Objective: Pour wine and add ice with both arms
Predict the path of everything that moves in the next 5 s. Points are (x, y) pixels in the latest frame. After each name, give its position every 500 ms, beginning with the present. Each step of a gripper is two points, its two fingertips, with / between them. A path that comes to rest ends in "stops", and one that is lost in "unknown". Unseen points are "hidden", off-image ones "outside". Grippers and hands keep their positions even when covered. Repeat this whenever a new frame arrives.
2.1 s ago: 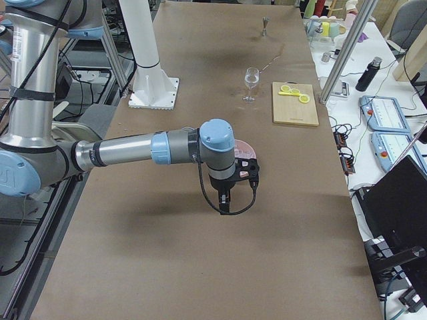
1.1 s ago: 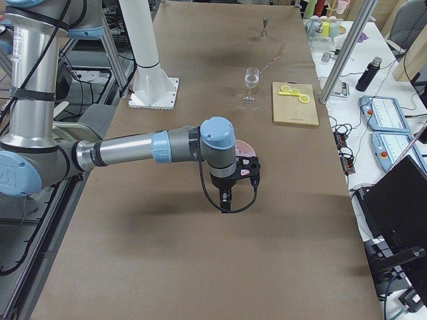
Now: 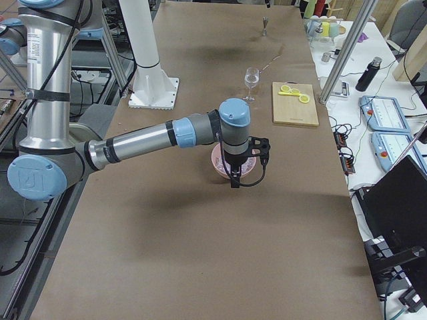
robot's left gripper: (268, 0)/(268, 7) (268, 9)/(268, 15) (267, 13)/(266, 20) (266, 15)/(265, 22) (265, 18)/(264, 26) (264, 19)/(263, 26) (263, 19)/(262, 27) (263, 22)/(261, 29) stops
robot's right gripper: (237, 166)/(236, 186) (241, 155)/(239, 174) (245, 149)/(243, 166) (248, 150)/(247, 167) (247, 150)/(247, 166) (246, 149)/(245, 164) (246, 148)/(246, 164) (246, 149)/(245, 164) (244, 152)/(243, 167) stops

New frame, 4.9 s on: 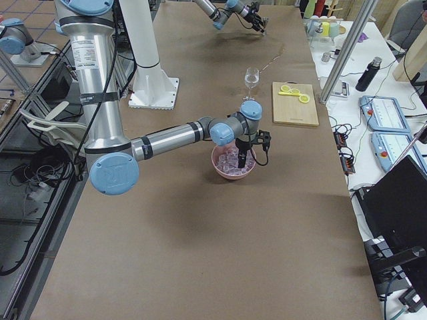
steel jigger: (265, 26) (265, 26) (265, 26) (265, 26) (265, 26) (265, 26) (265, 26) (265, 26) (265, 26) (269, 24) (274, 21)
clear ice cube: (241, 165) (241, 164) (241, 163) (242, 162) (242, 159) (242, 157) (242, 152) (241, 143) (242, 142) (243, 141) (244, 138)
robot's left gripper: (263, 25)/(262, 31) (264, 26)/(263, 30) (263, 25)/(262, 30) (263, 26)/(263, 30) (264, 26)/(263, 30) (264, 26)/(264, 29) (264, 26)/(264, 29) (265, 26)/(265, 28) (265, 26)/(265, 28) (268, 25)/(267, 27) (273, 22)/(273, 24)
robot's right gripper: (241, 153)/(240, 167) (241, 154)/(241, 165) (241, 155)/(241, 165) (241, 156)/(240, 162) (241, 157)/(241, 161) (241, 154)/(241, 159) (241, 147)/(241, 152) (241, 139)/(241, 143) (242, 137)/(242, 142) stops

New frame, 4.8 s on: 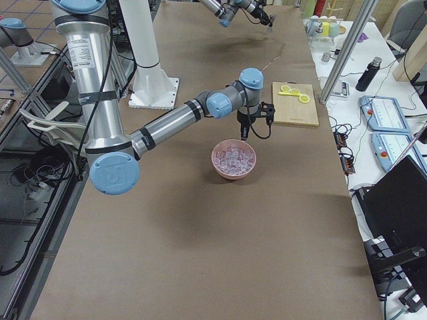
steel jigger: (272, 23) (276, 19) (279, 18) (279, 18) (277, 23) (269, 34) (261, 45) (260, 49) (260, 52) (261, 55) (260, 56)
clear ice cube: (244, 140) (245, 136) (246, 133) (246, 131) (246, 128) (246, 125) (246, 121) stops
robot's left gripper: (271, 23)/(271, 25) (276, 20)/(276, 22) (278, 12)/(278, 15) (280, 10)/(280, 13) (276, 25)/(275, 28) (266, 41)/(265, 44) (260, 46)/(259, 49) (258, 47)/(257, 50) (258, 48)/(257, 52) (260, 52)/(259, 56) (260, 52)/(259, 56)
robot's right gripper: (244, 135)/(244, 140) (246, 131)/(245, 136) (247, 126)/(247, 130) (247, 124)/(247, 129) (247, 124)/(247, 128) (248, 120)/(247, 124) (247, 115)/(246, 119) stops

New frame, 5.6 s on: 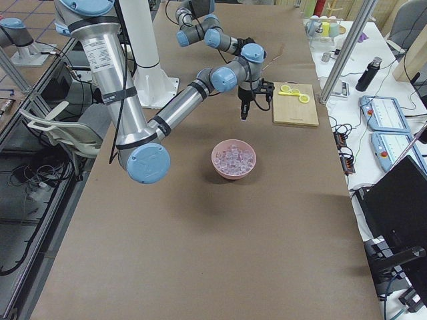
steel jigger: (260, 59) hidden hidden hidden hidden hidden hidden hidden hidden (258, 43) hidden
clear ice cube: (244, 120) (243, 119) (243, 119) (243, 118) (243, 118) (243, 118) (243, 118) (243, 117) (242, 113) (242, 106) (248, 94)
robot's left gripper: (260, 54)/(259, 58) (261, 54)/(260, 58) (259, 55)/(258, 59) (255, 57)/(254, 61) (255, 56)/(254, 60) (255, 55)/(254, 59) (255, 54)/(254, 58) (255, 54)/(254, 58) (251, 49)/(250, 53) (257, 41)/(256, 45) (267, 25)/(267, 28)
robot's right gripper: (244, 115)/(244, 119) (244, 114)/(244, 118) (244, 114)/(243, 118) (244, 114)/(243, 117) (244, 113)/(243, 117) (244, 113)/(243, 117) (244, 113)/(243, 117) (244, 112)/(243, 116) (244, 109)/(243, 113) (244, 101)/(243, 105) (249, 90)/(248, 94)

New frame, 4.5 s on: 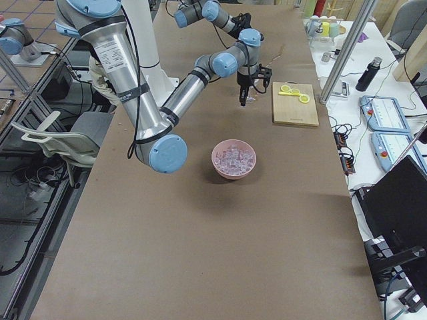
clear ice cube: (242, 106) (248, 94) (254, 83) (259, 73) (257, 70) (256, 67) (253, 68) (253, 69) (254, 70) (254, 71) (253, 74)
robot's left gripper: (257, 41)/(256, 45) (267, 26)/(266, 29) (265, 21)/(266, 24) (261, 25)/(261, 27) (263, 24)/(263, 26) (264, 19)/(264, 21) (262, 18)/(262, 20) (263, 15)/(263, 17) (261, 23)/(261, 24) (258, 27)/(258, 29) (257, 28)/(257, 30)
robot's right gripper: (244, 101)/(243, 105) (249, 91)/(248, 94) (258, 77)/(257, 80) (260, 69)/(259, 72) (258, 67)/(257, 70) (257, 64)/(256, 67) (254, 64)/(253, 67) (255, 67)/(254, 70) (255, 67)/(254, 70) (257, 62)/(254, 71) (265, 62)/(262, 73)

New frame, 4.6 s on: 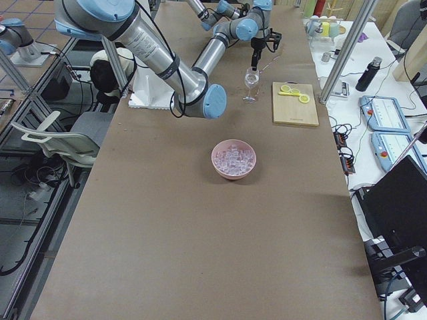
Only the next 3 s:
clear ice cube: (254, 71) (253, 75) (252, 80) stops
robot's left gripper: (257, 28)/(257, 30) (257, 29)/(257, 30) (256, 29)/(256, 31) (256, 27)/(256, 32) (253, 24)/(253, 31) (245, 20)/(245, 27) (236, 22)/(235, 28)
robot's right gripper: (258, 60)/(255, 71) (267, 65)/(265, 76) (277, 85)/(277, 98) (283, 121)/(287, 137) (275, 154)/(281, 173) (258, 178)/(264, 199) (243, 193)/(247, 216)

